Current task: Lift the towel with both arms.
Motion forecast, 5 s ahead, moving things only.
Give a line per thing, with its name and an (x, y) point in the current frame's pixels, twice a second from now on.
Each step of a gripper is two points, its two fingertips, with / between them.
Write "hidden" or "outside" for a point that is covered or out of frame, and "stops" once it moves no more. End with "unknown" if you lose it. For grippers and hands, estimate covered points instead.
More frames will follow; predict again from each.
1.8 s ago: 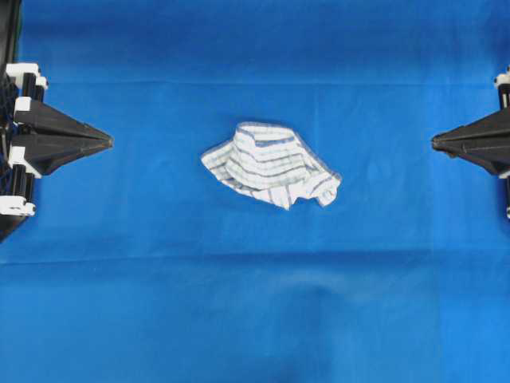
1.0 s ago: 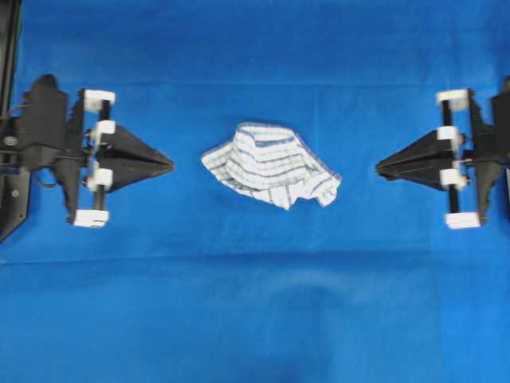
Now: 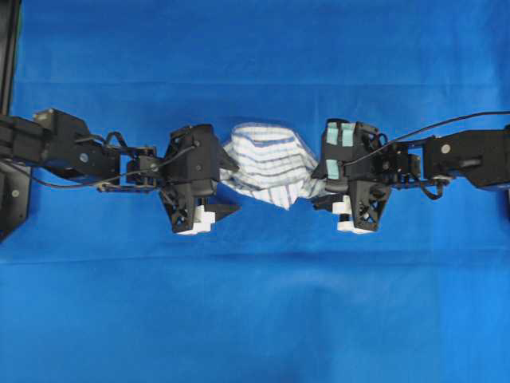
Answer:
white towel with blue stripes: (271, 164) (269, 159) (267, 154) (269, 126) (272, 92) (267, 137) (253, 199) (249, 214) (249, 214) (249, 214) (254, 212)
robot's left gripper: (241, 165)/(242, 212) (242, 176)/(242, 181) (239, 162)/(240, 167) (226, 127)/(227, 134) (220, 95)/(220, 103) (218, 55)/(220, 132) (216, 75)/(218, 148) (231, 177)/(225, 239) (238, 227)/(229, 281) (232, 247)/(221, 296) (225, 264)/(224, 269)
robot's right gripper: (313, 209)/(315, 166) (309, 189)/(310, 170) (305, 172)/(307, 151) (322, 124)/(324, 98) (345, 88)/(348, 58) (340, 104)/(346, 44) (335, 122)/(344, 55) (313, 198)/(315, 143) (300, 230)/(302, 182) (302, 242)/(304, 197) (300, 224)/(300, 208)

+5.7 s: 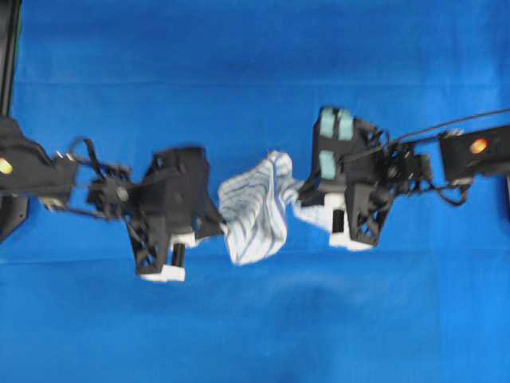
white towel with blue stripes: (263, 209) (268, 139) (273, 92) (285, 104) (301, 147) (296, 166) (296, 168) (296, 168) (293, 168) (286, 166) (279, 161)
robot's left gripper: (233, 230)/(232, 235) (217, 125)/(217, 131) (214, 58)/(215, 65) (219, 46)/(221, 65) (212, 16)/(220, 96) (233, 86)/(237, 154) (244, 145)/(246, 200) (241, 169)/(241, 219) (241, 177)/(241, 218) (239, 189)/(240, 194) (242, 178)/(242, 184)
robot's right gripper: (300, 205)/(301, 186) (319, 130)/(322, 106) (343, 72)/(349, 44) (345, 69)/(350, 40) (334, 93)/(347, 19) (335, 137)/(347, 78) (327, 182)/(337, 134) (320, 215)/(326, 171) (317, 213)/(323, 173) (318, 193)/(322, 177) (308, 181)/(312, 163)

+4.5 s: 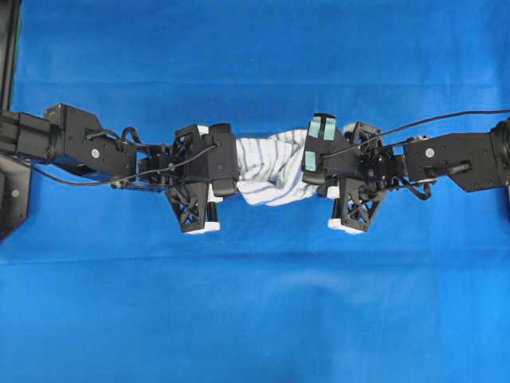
white towel with blue stripes: (287, 166) (280, 162) (267, 149) (264, 112) (253, 78) (254, 84) (259, 128) (261, 144) stops
robot's left gripper: (239, 189)/(240, 195) (242, 179)/(242, 185) (231, 156)/(231, 163) (229, 130)/(229, 138) (211, 82)/(211, 92) (202, 47)/(202, 108) (201, 52)/(201, 133) (219, 113)/(219, 174) (239, 149)/(239, 199) (250, 158)/(250, 200) (250, 167)/(250, 171)
robot's right gripper: (318, 193)/(321, 177) (309, 183)/(312, 165) (303, 147)/(308, 126) (302, 100)/(307, 73) (304, 65)/(309, 33) (303, 93)/(315, 16) (304, 116)/(316, 44) (308, 174)/(316, 119) (306, 190)/(314, 146) (303, 189)/(311, 149) (305, 176)/(308, 159)

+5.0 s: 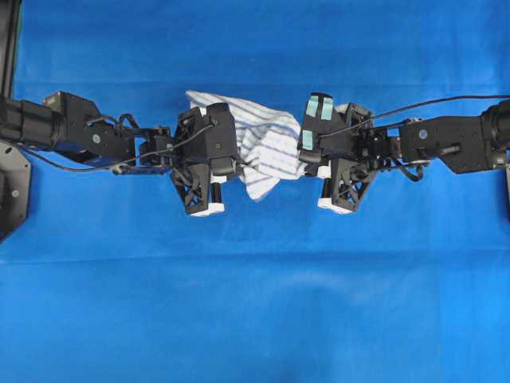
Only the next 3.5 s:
white towel with blue stripes: (260, 142) (257, 141) (248, 131) (234, 98) (231, 92) (237, 111) (237, 186) (237, 188)
robot's left gripper: (250, 167)/(251, 171) (244, 157)/(244, 161) (208, 124)/(208, 130) (186, 84)/(186, 92) (182, 75)/(182, 83) (171, 43)/(168, 116) (182, 52)/(179, 137) (202, 98)/(199, 169)
robot's right gripper: (305, 176)/(309, 159) (302, 159)/(306, 141) (306, 122)/(311, 99) (301, 80)/(307, 50) (308, 86)/(313, 54) (316, 108)/(327, 35) (315, 121)/(327, 41) (309, 161)/(317, 94)

